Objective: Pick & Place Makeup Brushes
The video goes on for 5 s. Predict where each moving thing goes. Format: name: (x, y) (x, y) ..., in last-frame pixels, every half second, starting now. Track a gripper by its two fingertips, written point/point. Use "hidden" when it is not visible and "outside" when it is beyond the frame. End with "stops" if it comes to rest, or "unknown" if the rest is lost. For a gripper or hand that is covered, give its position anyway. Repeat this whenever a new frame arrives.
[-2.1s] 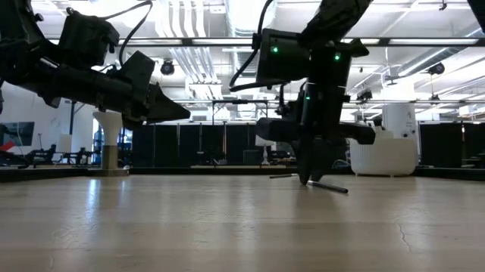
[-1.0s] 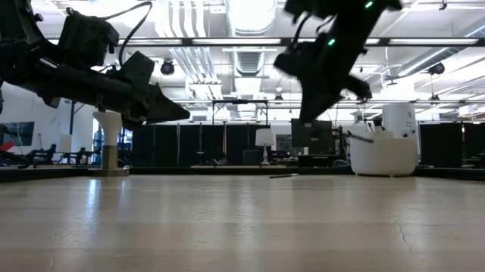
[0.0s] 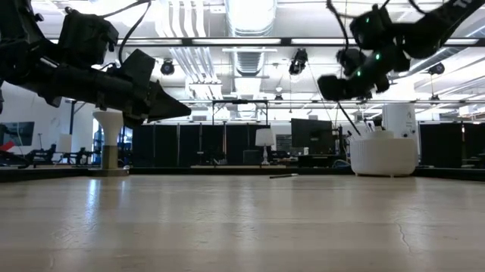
long black makeup brush: (347, 116) (355, 120) (367, 130) (374, 139) stops
robot's left gripper: (189, 111)/(189, 111) (189, 112)/(189, 111) (189, 111)/(189, 111) (201, 111)/(201, 111) (247, 133)/(247, 133) (250, 145)/(253, 144) (240, 143)/(244, 141) (215, 138)/(217, 135) stops
robot's right gripper: (334, 99)/(334, 99) (340, 101)/(340, 101) (346, 118)/(346, 118) (344, 124)/(351, 122) (341, 112)/(341, 112) (336, 105)/(337, 105) (310, 127)/(310, 127) (290, 159)/(297, 160) (285, 176)/(292, 176) (280, 173)/(282, 173) (293, 166)/(298, 166)

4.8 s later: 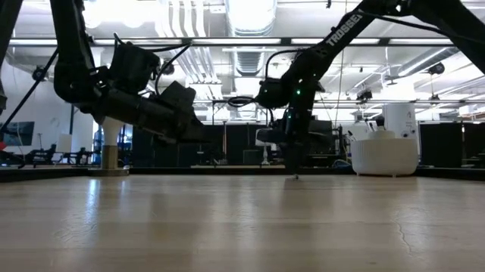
white-tipped black makeup brush: (293, 177) (293, 177) (292, 177) (293, 177) (294, 171) (293, 142) (291, 113) (286, 82) (273, 56) (272, 48) (271, 49)
robot's left gripper: (212, 140)/(214, 138) (212, 140)/(214, 138) (212, 140)/(214, 138) (212, 140)/(214, 138) (212, 140)/(214, 138) (211, 140)/(213, 138) (220, 123)/(221, 120) (250, 76)/(250, 72) (267, 60)/(268, 54) (270, 53)/(271, 47) (270, 52)/(270, 52)
robot's right gripper: (288, 171)/(291, 171) (287, 168)/(294, 168) (289, 170)/(293, 171) (287, 172)/(293, 173) (291, 176)/(294, 176) (295, 159)/(295, 159) (289, 108)/(289, 108) (281, 56)/(281, 56) (271, 24)/(271, 24) (271, 18)/(271, 18) (271, 22)/(271, 23)

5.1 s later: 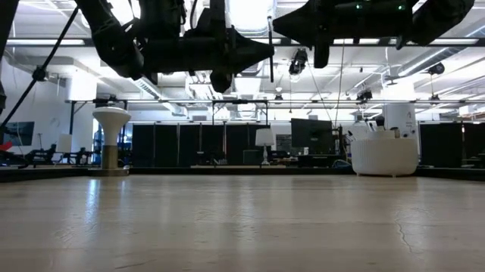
white-tipped black makeup brush: (271, 49) (271, 54) (271, 54) (274, 50) (285, 51) (322, 80) (359, 108) (373, 133) (376, 140) stops
robot's left gripper: (270, 52)/(270, 51) (270, 55)/(270, 55) (270, 57)/(270, 57) (270, 56)/(270, 56) (268, 66)/(270, 60) (252, 79)/(253, 76) (249, 84)/(249, 83) (248, 85)/(248, 84) (239, 86)/(240, 84) (197, 78)/(198, 76) (169, 88)/(169, 87)
robot's right gripper: (273, 24)/(273, 27) (280, 31)/(282, 42) (257, 28)/(259, 37) (264, 25)/(265, 26) (281, 19)/(281, 19) (346, 60)/(346, 60) (364, 97)/(364, 97) (364, 119)/(365, 119) (361, 110)/(368, 109) (350, 88)/(350, 88) (357, 87)/(357, 87)

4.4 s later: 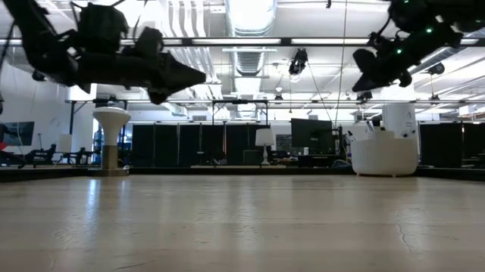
robot's left gripper: (206, 78)/(206, 77) (174, 86)/(174, 85) (157, 92)/(157, 91) (148, 99)/(148, 98) (140, 99)/(141, 98) (137, 91)/(136, 90) (136, 92)/(136, 91) (132, 93)/(132, 92) (131, 96)/(131, 95) (128, 86)/(128, 85) (129, 88)/(128, 87)
robot's right gripper: (354, 91)/(355, 92) (353, 85)/(353, 85) (369, 80)/(369, 80) (371, 88)/(371, 88) (371, 88)/(371, 88) (371, 80)/(371, 80) (369, 79)/(369, 79) (369, 85)/(369, 85) (368, 90)/(368, 90) stops

